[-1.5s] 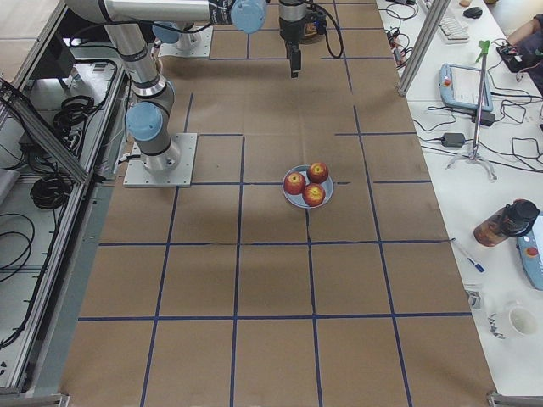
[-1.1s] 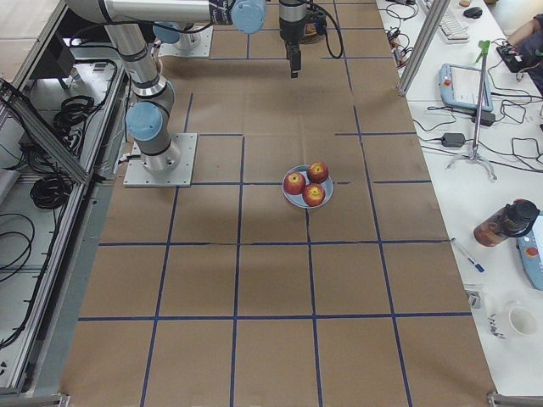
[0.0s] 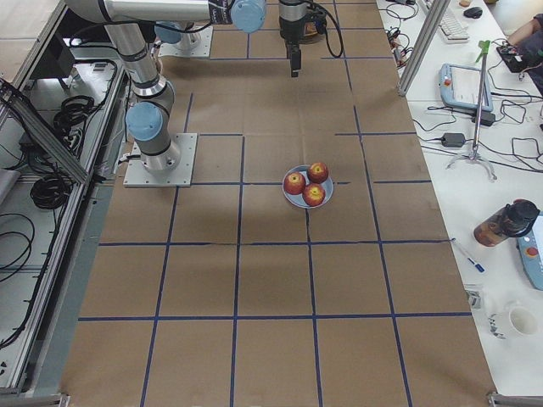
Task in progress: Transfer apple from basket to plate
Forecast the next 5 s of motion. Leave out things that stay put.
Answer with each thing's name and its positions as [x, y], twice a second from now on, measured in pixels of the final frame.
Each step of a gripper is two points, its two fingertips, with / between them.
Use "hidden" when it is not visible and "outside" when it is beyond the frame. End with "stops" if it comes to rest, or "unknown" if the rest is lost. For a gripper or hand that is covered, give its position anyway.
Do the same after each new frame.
red-yellow apple: hidden hidden hidden hidden hidden hidden hidden [306, 41] [304, 57] [302, 72] [300, 85]
robot's left gripper: outside/[278, 1] outside/[285, 4] [305, 5]/[299, 16] [308, 15]/[303, 25] [306, 23]/[301, 32] [307, 27]/[304, 32] [315, 22]/[313, 28] [310, 49]/[309, 56] [304, 75]/[303, 82] [303, 84]/[302, 91] [303, 86]/[302, 93]

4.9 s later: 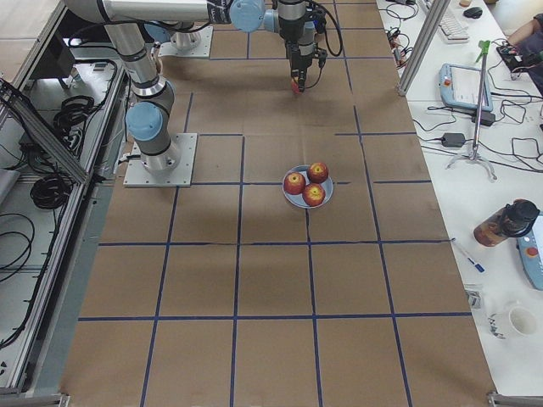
red-yellow apple: [300, 85] [300, 85] [300, 85] [300, 85] [300, 85] [300, 85] [300, 84] [305, 75] [307, 90] [308, 114] [308, 139]
robot's left gripper: [303, 85]/[302, 93] [304, 77]/[303, 90] [309, 29]/[307, 41] outside outside outside outside outside outside outside outside
robot's right gripper: [290, 60]/[294, 77] [291, 60]/[295, 76] [294, 58]/[296, 75] [302, 55]/[304, 70] [305, 64]/[306, 77] [302, 77]/[303, 89] [300, 85]/[301, 96] [306, 81]/[306, 89] [311, 82]/[312, 90] [307, 123]/[310, 133] [305, 158]/[308, 170]

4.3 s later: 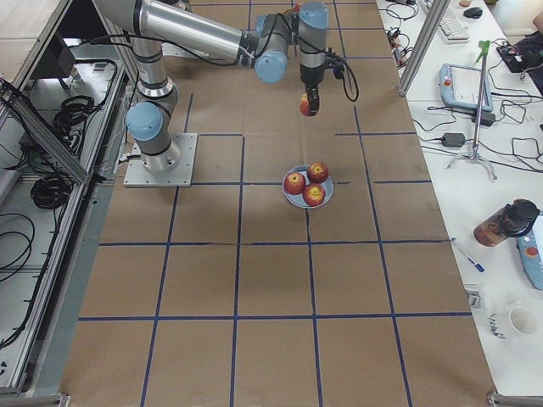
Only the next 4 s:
red-yellow apple: [308, 106] [308, 131] [308, 156] [308, 171] stops
robot's left gripper: outside outside outside outside outside outside/[274, 4] stops
robot's right gripper: [310, 107]/[312, 117] [304, 150]/[308, 161] [307, 168]/[311, 179] [308, 173]/[312, 184] [307, 168]/[312, 185] [312, 144]/[319, 163] [302, 96]/[307, 115] [290, 69]/[295, 86] [290, 64]/[295, 80]

